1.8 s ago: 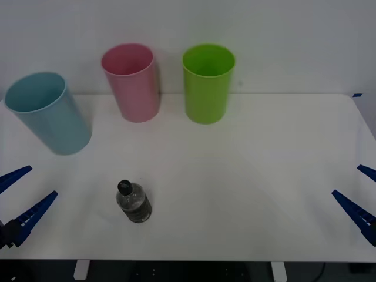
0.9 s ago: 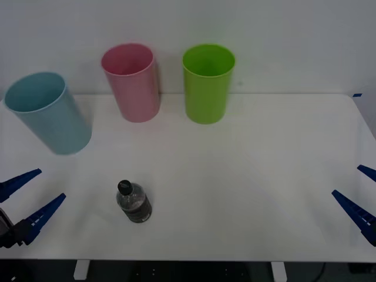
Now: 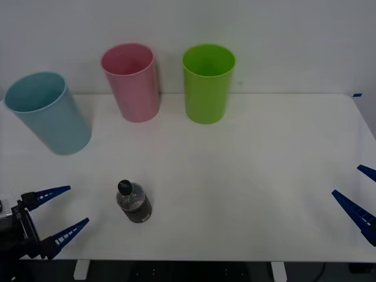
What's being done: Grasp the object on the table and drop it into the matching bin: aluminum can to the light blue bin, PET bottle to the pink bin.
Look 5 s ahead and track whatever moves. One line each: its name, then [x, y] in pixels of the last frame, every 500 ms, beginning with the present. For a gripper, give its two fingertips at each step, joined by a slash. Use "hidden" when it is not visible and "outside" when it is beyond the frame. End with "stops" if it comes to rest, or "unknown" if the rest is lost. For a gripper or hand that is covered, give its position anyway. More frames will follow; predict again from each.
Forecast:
PET bottle with black cap and dark label: [134, 202] [134, 202] [134, 202] [134, 202] [134, 202] [134, 202] [133, 202] [122, 198] [106, 189] [86, 165] [71, 138]
robot's left gripper: [86, 217]/[68, 188] [100, 224]/[84, 193] [117, 225]/[101, 194] [131, 222]/[115, 192] [144, 217]/[127, 188] [148, 214]/[131, 186] [142, 204]/[136, 194] [135, 200]/[132, 195] [114, 188]/[111, 184] [92, 164]/[87, 161] [81, 134]/[77, 132]

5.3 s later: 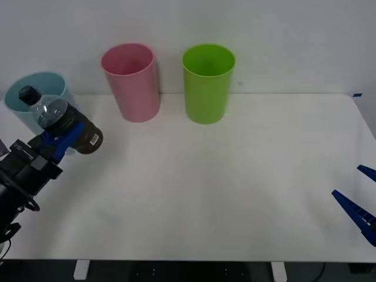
PET bottle with black cap and dark label: [63, 122] [57, 83] [52, 50] [68, 34] [93, 25] [110, 19] [118, 17] [123, 28] [130, 84] [130, 89] [130, 89]
robot's left gripper: [75, 119]/[70, 117] [68, 80]/[64, 79] [65, 49]/[59, 48] [77, 34]/[71, 32] [101, 26]/[95, 24] [118, 21]/[113, 19] [125, 16]/[120, 15] [128, 16]/[120, 14] [141, 21]/[109, 14] [132, 30]/[102, 25] [110, 51]/[82, 44]

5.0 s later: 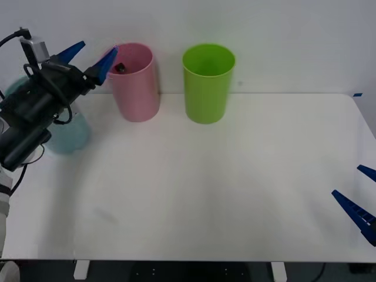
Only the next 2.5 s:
robot's left gripper: [110, 51]/[82, 44] [85, 79]/[58, 67] [63, 117]/[35, 99] [45, 159]/[19, 135] [41, 190]/[16, 164] [45, 201]/[21, 174]

